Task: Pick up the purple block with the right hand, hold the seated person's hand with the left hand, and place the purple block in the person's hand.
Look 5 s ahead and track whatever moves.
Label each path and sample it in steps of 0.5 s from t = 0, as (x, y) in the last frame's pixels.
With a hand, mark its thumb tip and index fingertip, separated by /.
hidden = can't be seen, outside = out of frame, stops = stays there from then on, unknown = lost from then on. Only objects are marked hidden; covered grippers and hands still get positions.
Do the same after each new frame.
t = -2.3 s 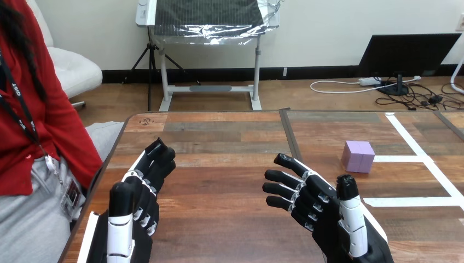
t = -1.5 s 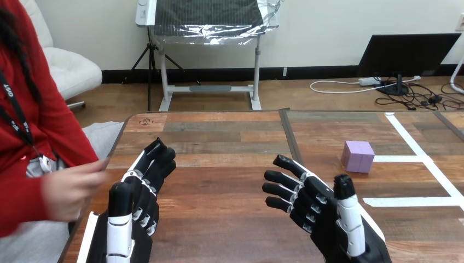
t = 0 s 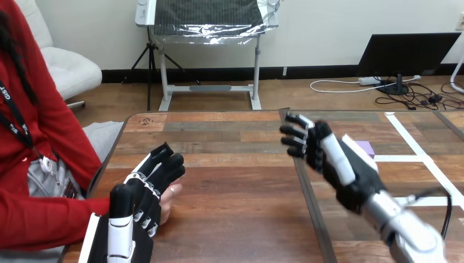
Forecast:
right robot hand: (320, 124)/(287, 116) (313, 108)/(296, 104) (312, 97)/(309, 95) (311, 94)/(317, 90) (310, 92)/(323, 86) (311, 98)/(332, 86) (316, 101)/(341, 85) (317, 110)/(343, 94) (317, 121)/(343, 106) (318, 134)/(344, 121) (319, 145)/(345, 139)

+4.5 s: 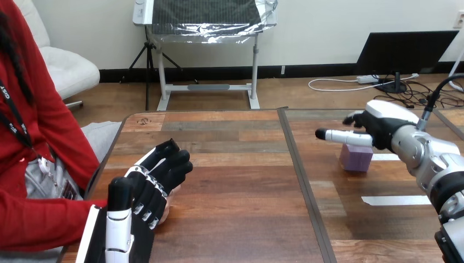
right robot hand: (318, 134)/(344, 121) (319, 145)/(345, 139) (320, 145)/(346, 141) (319, 142)/(346, 140) (318, 139)/(347, 139) (318, 132)/(348, 135) (320, 124)/(348, 131) (322, 112)/(349, 122) (325, 96)/(351, 107) (328, 81)/(353, 92) (330, 94)/(358, 100)

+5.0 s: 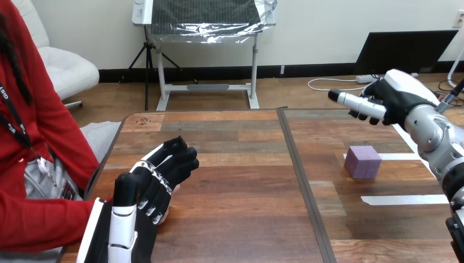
purple block: (363, 162) (363, 162) (363, 162) (363, 162) (363, 162) (360, 164) (358, 165) (357, 167) (356, 168) (356, 170) (355, 172)
right robot hand: (330, 94)/(358, 100) (327, 111)/(357, 111) (327, 121)/(353, 118) (327, 134)/(359, 119) (325, 146)/(358, 131) (323, 147)/(354, 136) (322, 148)/(351, 140) (322, 146)/(350, 140) (322, 143)/(350, 141) (322, 141)/(350, 140) (321, 138)/(351, 139)

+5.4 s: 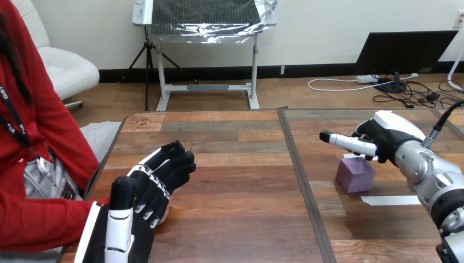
right robot hand: (321, 136)/(352, 138) (320, 126)/(349, 131) (320, 120)/(347, 126) (321, 127)/(349, 128) (322, 132)/(351, 128) (324, 136)/(353, 128) (324, 146)/(352, 138) (324, 150)/(352, 146) (325, 147)/(352, 147) (325, 147)/(352, 147) (325, 157)/(352, 149)

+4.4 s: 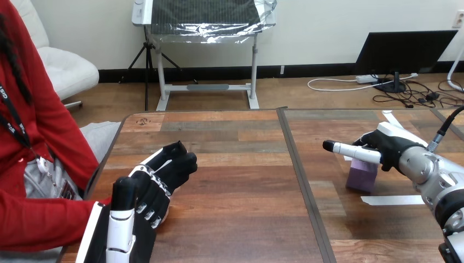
right robot hand: (325, 145)/(352, 147) (325, 155)/(352, 148) (326, 166)/(351, 150) (327, 175)/(351, 151) (328, 177)/(353, 152) (335, 185)/(353, 153) (343, 192)/(353, 154) (349, 195)/(354, 155) (352, 195)/(355, 155) (355, 195)/(358, 155) (356, 194)/(359, 155)

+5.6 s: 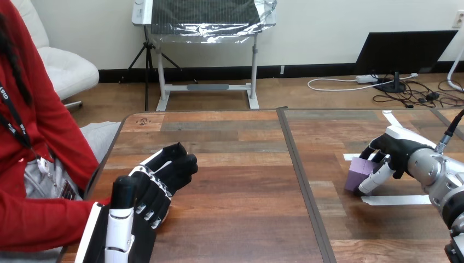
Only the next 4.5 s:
left robot hand: (124, 179)/(180, 145) (126, 179)/(180, 145) (126, 179)/(179, 145) (127, 178)/(178, 145) (128, 178)/(177, 145) (132, 176)/(176, 145) (134, 175)/(176, 145) (134, 175)/(176, 145) (134, 174)/(175, 145) (128, 172)/(170, 143)
right robot hand: (358, 192)/(361, 157) (358, 193)/(363, 158) (356, 195)/(363, 160) (352, 196)/(360, 162) (349, 197)/(356, 163) (349, 197)/(356, 163) (348, 197)/(356, 163) stops

